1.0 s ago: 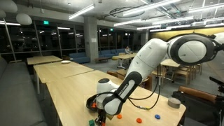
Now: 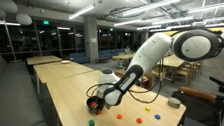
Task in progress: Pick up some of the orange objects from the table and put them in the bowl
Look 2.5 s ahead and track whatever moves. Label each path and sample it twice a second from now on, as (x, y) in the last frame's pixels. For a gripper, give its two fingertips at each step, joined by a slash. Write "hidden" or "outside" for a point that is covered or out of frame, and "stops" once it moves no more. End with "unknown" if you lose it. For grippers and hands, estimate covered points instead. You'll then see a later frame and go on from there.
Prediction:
small orange ring: (99, 112) (99, 105) stops
gripper: (100, 110)/(97, 114) (100, 103)/(97, 106) (100, 98)/(96, 101) (106, 96)/(99, 101) (117, 88)/(111, 94) (126, 87)/(122, 92)

